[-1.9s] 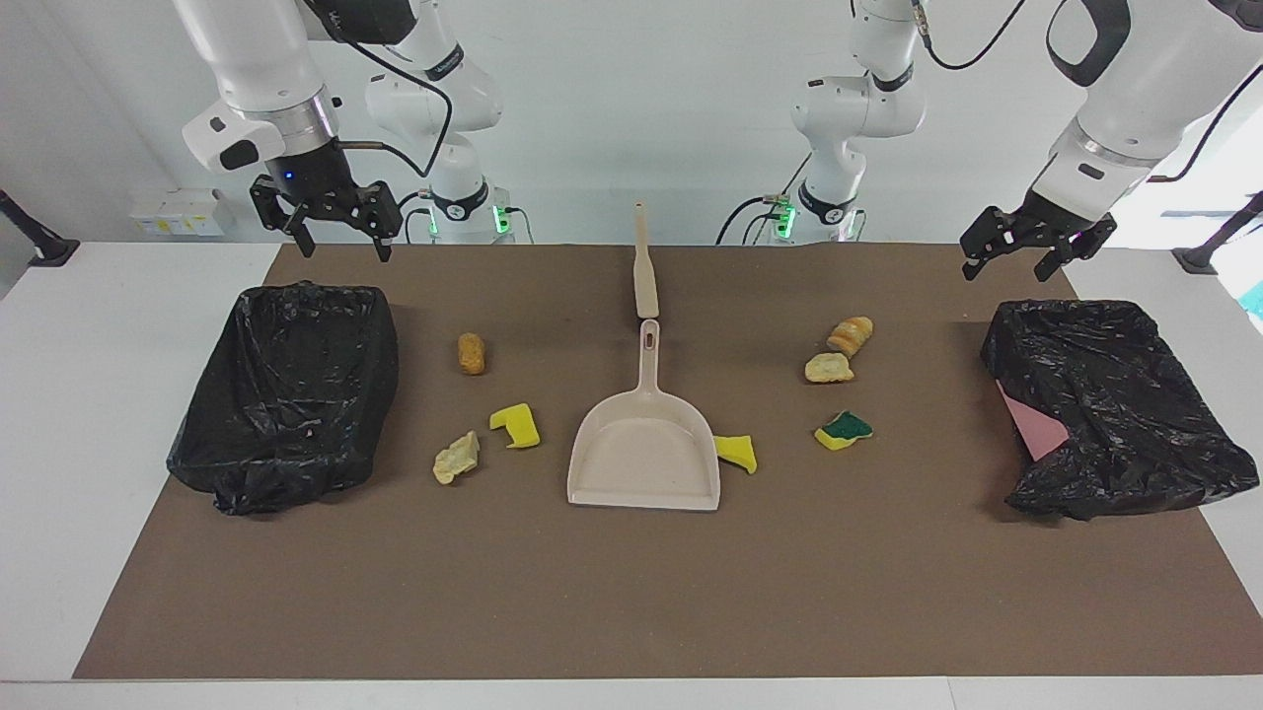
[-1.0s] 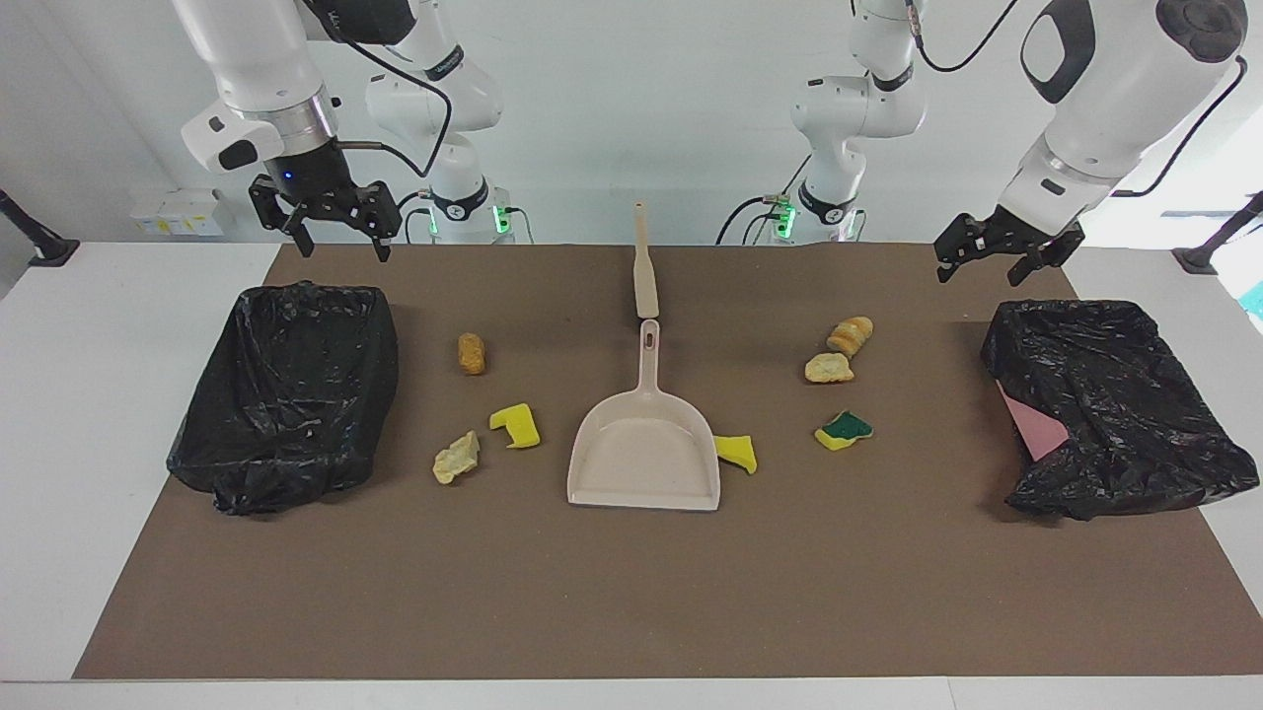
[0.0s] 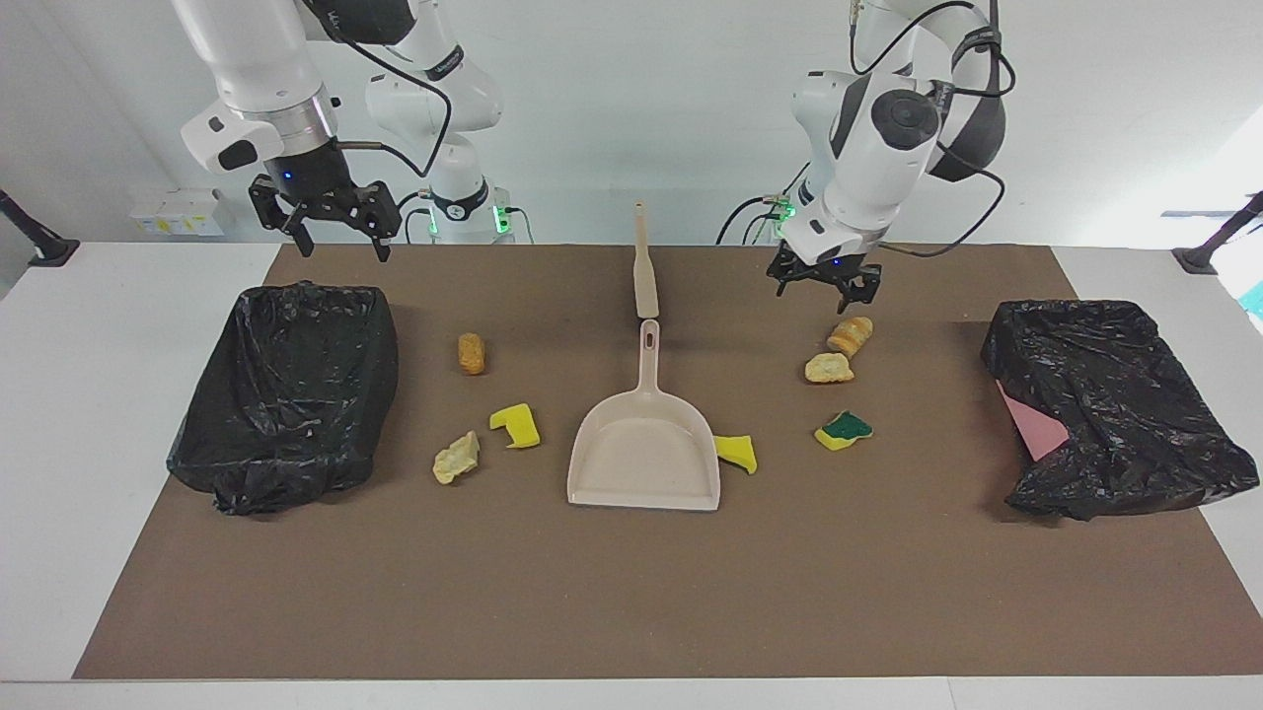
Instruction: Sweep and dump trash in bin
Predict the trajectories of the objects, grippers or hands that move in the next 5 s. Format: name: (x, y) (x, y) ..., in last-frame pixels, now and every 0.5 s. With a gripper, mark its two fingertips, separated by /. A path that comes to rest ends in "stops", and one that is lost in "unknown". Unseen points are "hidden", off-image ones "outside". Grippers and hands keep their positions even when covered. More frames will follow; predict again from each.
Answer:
beige dustpan: (643, 440) (643, 440) (643, 440) (643, 440) (643, 440) (643, 440) (643, 440) (643, 440) (642, 440) (636, 444) (620, 457)
beige hand brush: (645, 272) (645, 272) (645, 272) (645, 272) (647, 273) (661, 276) (708, 285) (773, 290) (829, 292) (852, 286) (867, 299)
robot's left gripper: (750, 289)/(804, 302) (663, 266)/(713, 273) (626, 243)/(672, 248) (624, 243)/(666, 247) (637, 247)/(650, 248) (652, 253)/(664, 251) (684, 267)/(695, 264) (739, 281)/(749, 275) (796, 266)/(806, 258) (834, 261)/(843, 252) (835, 291)/(845, 285)
robot's right gripper: (312, 253)/(383, 258) (327, 265)/(397, 271) (442, 326)/(506, 336) (555, 362)/(613, 371) (606, 368)/(661, 373) (629, 373)/(676, 377) (630, 376)/(671, 379) (630, 379)/(664, 383) (637, 380)/(657, 382) (620, 390)/(638, 390) (560, 408)/(578, 401)

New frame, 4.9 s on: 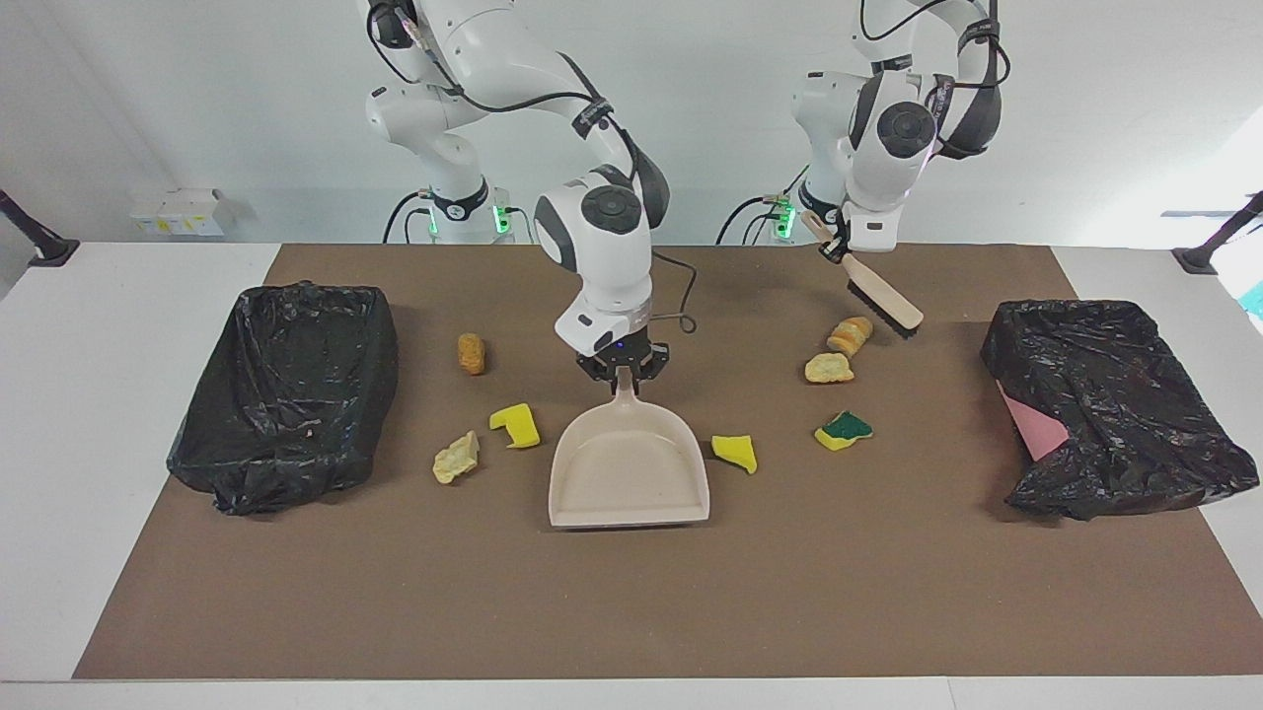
beige dustpan: (628, 456) (597, 455) (595, 439) (609, 427) stops
beige hand brush: (872, 286) (855, 343) (862, 364) (844, 368) (785, 368) (716, 378) (667, 376) (682, 336) (718, 315) (740, 308) (747, 328)
striped toy croissant: (849, 337) (815, 356) (803, 358) (798, 358) (765, 353) (749, 350) (748, 349) (748, 349) (747, 350) (746, 351) (731, 365)
pale bread piece: (829, 367) (810, 382) (805, 385) (802, 385) (759, 385) (693, 392) (642, 400) (620, 404) stops
green and yellow sponge piece: (843, 430) (842, 432) (840, 439) (828, 443) (774, 444) (701, 453) (651, 462) (633, 467) stops
yellow sponge wedge: (734, 452) (734, 452) (734, 452) (734, 452) (723, 454) (687, 437) (634, 430) (609, 432) stops
robot's left gripper: (840, 284)/(850, 277) (813, 317)/(825, 312) (819, 329)/(832, 326) (837, 337)/(850, 334) (768, 336)/(780, 334) (699, 341)/(712, 340) (640, 338)/(654, 339) (659, 297)/(672, 295) (710, 278)/(720, 271) (734, 274)/(744, 267) (711, 308)/(721, 303)
robot's right gripper: (566, 406)/(585, 401) (527, 418)/(539, 404) (524, 436)/(527, 419) (549, 430)/(548, 414) stops

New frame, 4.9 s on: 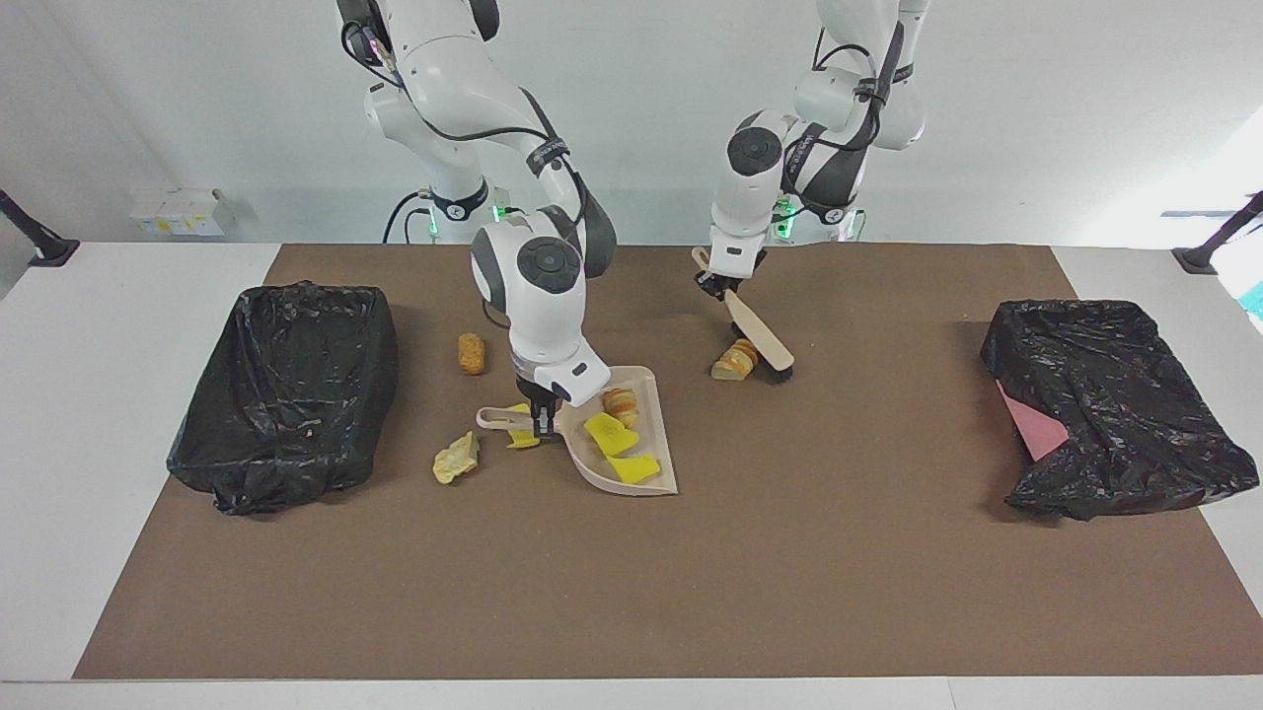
beige dustpan: (608, 428) (608, 428) (608, 429) (595, 435) (556, 435) (466, 405) (363, 366) (301, 335) (272, 327) (243, 325) (235, 324)
beige hand brush: (752, 323) (728, 345) (694, 359) (681, 337) (685, 299) stops
striped toy croissant: (736, 361) (707, 382) (655, 407) (622, 423) (588, 424) (501, 395) (401, 354) (341, 323) (311, 316) (280, 316) (291, 319)
pale bread piece: (620, 404) (620, 404) (602, 408) (583, 414) (548, 413) (462, 383) (362, 343) (300, 316) (269, 309) (233, 308) (239, 309)
green and yellow sponge piece: (634, 467) (634, 467) (629, 467) (613, 473) (572, 475) (476, 447) (367, 405) (309, 369) (287, 357) stops
yellow sponge wedge: (610, 434) (610, 434) (600, 443) (583, 452) (543, 451) (449, 420) (342, 380) (282, 351) (256, 343) (235, 341) (240, 342)
robot's left gripper: (717, 301)/(727, 295) (684, 333)/(697, 332) (653, 340)/(666, 342) (685, 316)/(698, 315) (664, 263)/(676, 261) (667, 266)/(679, 265) (662, 279)/(697, 275) (712, 315)/(762, 315) (808, 337)/(865, 341) (900, 335)/(961, 341) (968, 313)/(1030, 314)
robot's right gripper: (542, 436)/(542, 420) (542, 436)/(542, 420) (542, 436)/(542, 420) (533, 440)/(534, 423) (492, 438)/(495, 420) (385, 404)/(390, 386) (269, 357)/(277, 340) (195, 331)/(200, 315) (166, 327)/(168, 311) (158, 329)/(157, 312) (144, 329)/(138, 313)

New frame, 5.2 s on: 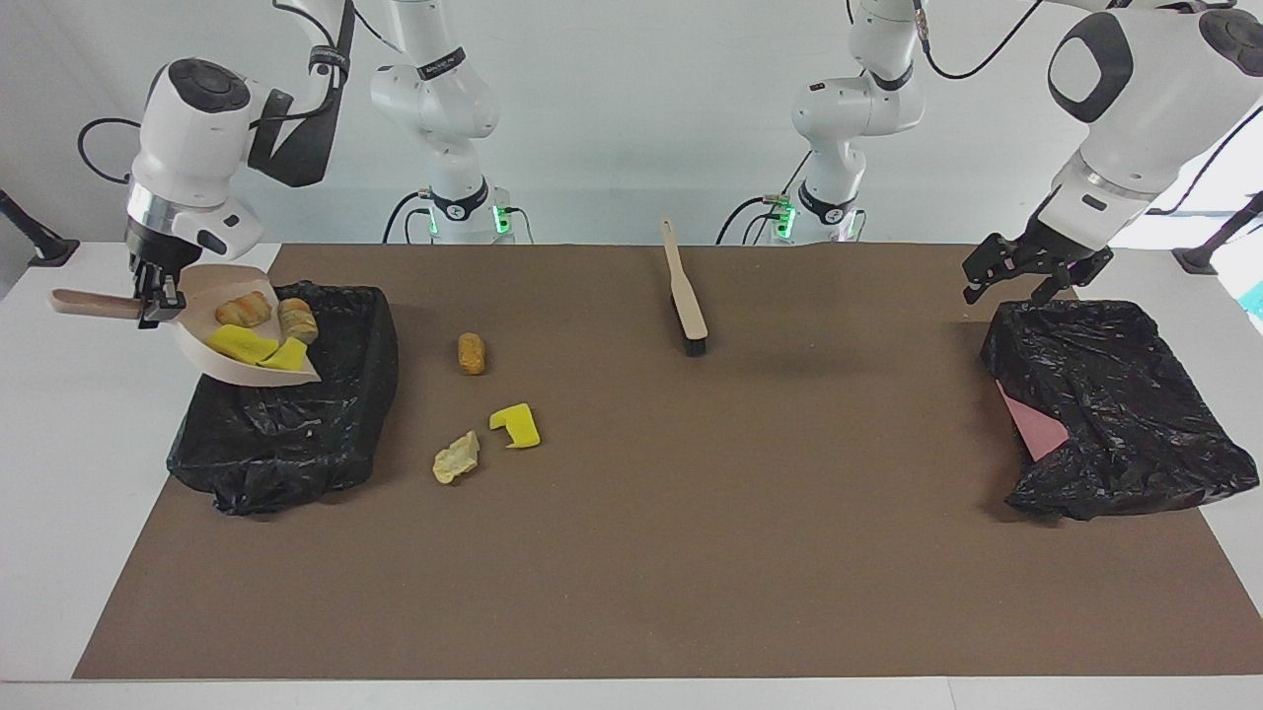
beige dustpan: (231, 323) (237, 322) (221, 318) (206, 314) (201, 307) (216, 299) (262, 306) (395, 359) (470, 394) (578, 456) (665, 470)
striped toy croissant: (298, 321) (349, 327) stops
pale bread piece: (243, 310) (313, 312) (323, 306) (324, 306) (324, 306) (324, 306) (324, 306) hidden (324, 306) stops
green and yellow sponge piece: (284, 355) (302, 353) (327, 361) (324, 378) (326, 379) (326, 379) (326, 379) hidden (326, 379) stops
yellow sponge wedge: (243, 343) (258, 341) (282, 339) (296, 341) (297, 352) (293, 362) stops
robot's left gripper: (972, 303)/(1035, 304) (973, 285)/(1040, 283) (968, 282)/(1036, 282) stops
robot's right gripper: (146, 327)/(140, 310) (164, 325)/(156, 308) (149, 318)/(140, 300) (126, 307)/(116, 289) (89, 286)/(80, 268) (79, 268)/(76, 249) (207, 275)/(219, 259) (339, 298)/(360, 289) (455, 350)/(477, 346) (558, 381)/(579, 380) (652, 398)/(672, 398)

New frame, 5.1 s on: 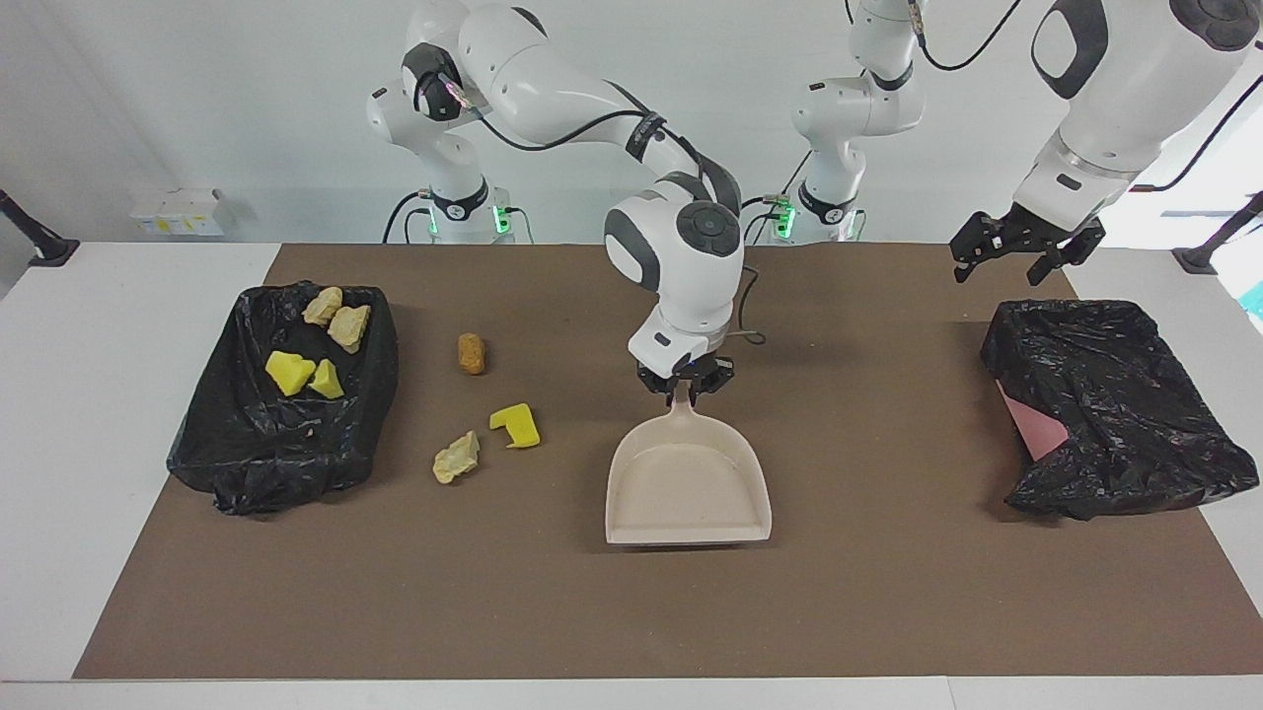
beige dustpan: (687, 473) (706, 473) (705, 473) (705, 473) (705, 473) (705, 473) (705, 473) (702, 474) (706, 479) (731, 479) (750, 450)
beige hand brush: (687, 298) (687, 298) (687, 298) (687, 298) (687, 298) (687, 298) (687, 298) (686, 297) (685, 296) (664, 293) (591, 292)
robot's left gripper: (963, 278)/(1031, 280) (962, 279)/(1030, 280) (959, 284)/(1027, 287) (921, 300)/(990, 307) (845, 343)/(910, 357) (740, 375)/(798, 391) (681, 377)/(736, 388) (682, 393)/(727, 398) (698, 399)/(716, 401) (738, 402)/(757, 407) (806, 373)/(822, 385)
robot's right gripper: (668, 402)/(687, 403) (690, 409)/(708, 409) (677, 407)/(719, 406) (668, 353)/(712, 351) (657, 270)/(709, 266) (648, 254)/(695, 249) (649, 255)/(694, 249) (652, 253)/(690, 248) (665, 254)/(677, 253) (664, 251)/(677, 249) (596, 240)/(610, 241)

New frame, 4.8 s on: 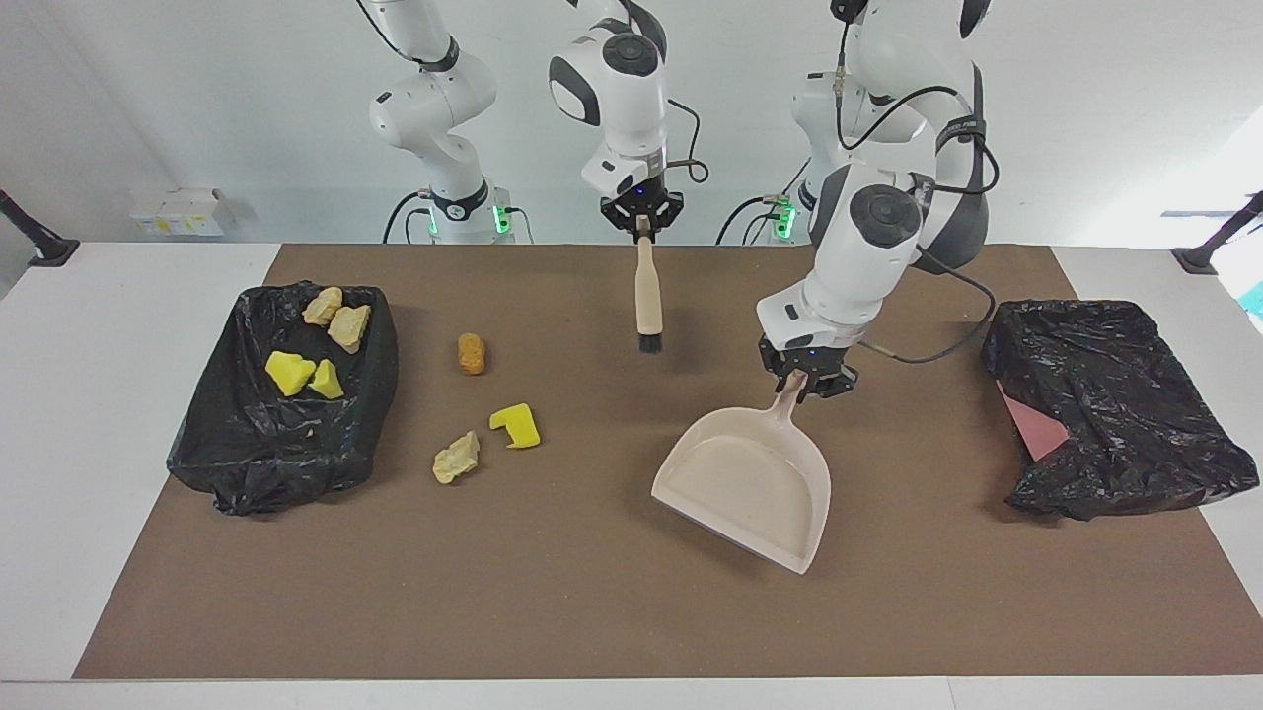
beige dustpan: (748, 477) (753, 419) (694, 394) (647, 382) (626, 371) stops
beige hand brush: (647, 290) (529, 293) (455, 294) (439, 300) (455, 324) (504, 348) (553, 334) (518, 359) (449, 400) (450, 418) (513, 400)
small brown bread roll: (472, 353) (472, 353) (472, 353) (472, 353) (477, 354) (530, 366) (628, 357) stops
yellow L-shaped sponge piece: (515, 424) (515, 424) (515, 424) (515, 424) (515, 424) (517, 424) (536, 422) (537, 422) (537, 422) (537, 422) (574, 398)
pale yellow crumpled scrap: (456, 458) (456, 458) (456, 458) (456, 458) (456, 458) (456, 458) (456, 458) (456, 458) (459, 456) (481, 445) (547, 418)
robot's left gripper: (783, 391)/(801, 399) (820, 354)/(834, 368) (766, 342)/(776, 355) (710, 339)/(717, 352) (689, 329)/(695, 342) stops
robot's right gripper: (635, 241)/(648, 240) (543, 239)/(557, 242) (469, 238)/(482, 243) (461, 248)/(473, 254) (478, 285)/(491, 290) (548, 290)/(562, 292) (550, 275)/(565, 274) (450, 332)/(466, 329) (390, 362)/(407, 360) (411, 369)/(427, 367) (512, 341)/(525, 337)

